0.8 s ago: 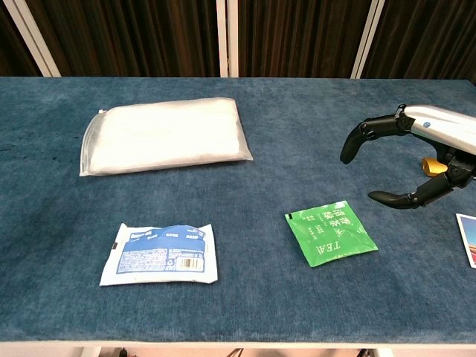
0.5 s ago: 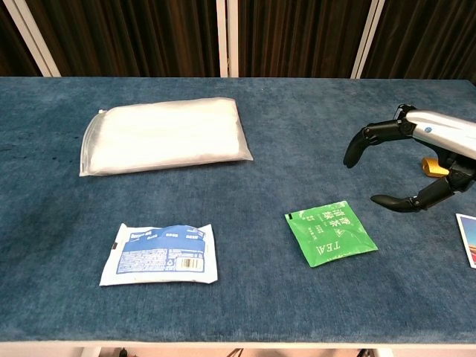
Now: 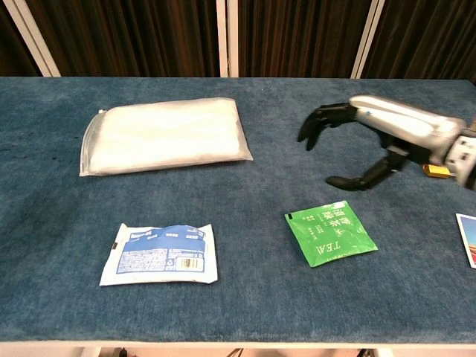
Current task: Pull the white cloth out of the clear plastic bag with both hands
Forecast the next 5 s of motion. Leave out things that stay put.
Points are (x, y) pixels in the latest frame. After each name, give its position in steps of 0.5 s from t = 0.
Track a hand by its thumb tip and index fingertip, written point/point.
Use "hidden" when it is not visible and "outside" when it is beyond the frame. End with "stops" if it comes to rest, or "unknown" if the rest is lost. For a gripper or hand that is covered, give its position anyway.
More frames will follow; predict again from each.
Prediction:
white cloth: (167, 137) (167, 137) (173, 136) (186, 138) (227, 163) (241, 178) (241, 178) (233, 177) (221, 173) stops
clear plastic bag: (166, 137) (166, 137) (172, 136) (184, 138) (225, 163) (239, 178) (239, 178) (231, 177) (220, 173) stops
left robot hand: outside outside outside outside outside (0, 175)/(23, 135) (35, 182)/(57, 146) (80, 194)/(97, 164) (106, 203)/(117, 177) (123, 201)/(131, 177) (134, 203)/(141, 174)
right robot hand: (326, 180)/(308, 150) (239, 175)/(226, 136) (229, 155)/(222, 130) (234, 140)/(231, 128) (298, 190)/(273, 146) (357, 191)/(311, 119) (355, 163)/(312, 98) (317, 157)/(273, 99) (293, 146)/(244, 87) stops

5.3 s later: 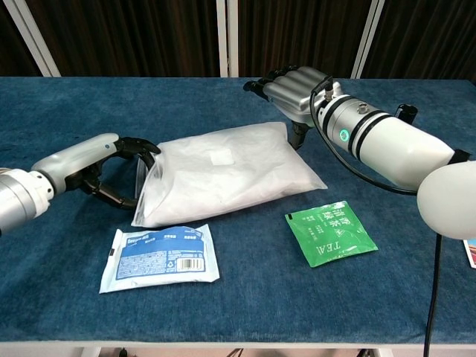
white cloth: (222, 173) (224, 174) (220, 175) (212, 176) (209, 174) (215, 174) (218, 175) (221, 176) (219, 176) (197, 175) (163, 174)
clear plastic bag: (222, 173) (224, 174) (220, 175) (213, 176) (210, 174) (215, 174) (219, 175) (221, 176) (225, 175) (262, 162) (318, 145)
left robot hand: (145, 205)/(153, 170) (149, 203)/(158, 173) (144, 199)/(148, 175) (135, 194)/(138, 172) (134, 189)/(137, 168) (141, 190)/(144, 169) (145, 192)/(149, 172) (148, 196)/(152, 174) (146, 196)/(150, 175) (120, 187)/(125, 169) (79, 172)/(89, 145)
right robot hand: (290, 148)/(243, 88) (291, 146)/(247, 84) (295, 148)/(261, 95) (320, 173)/(294, 137) (333, 201)/(320, 168) (311, 208)/(312, 183) (311, 205)/(314, 184) (306, 202)/(311, 184) (309, 189)/(317, 181) (353, 162)/(360, 155) (416, 143)/(418, 118)

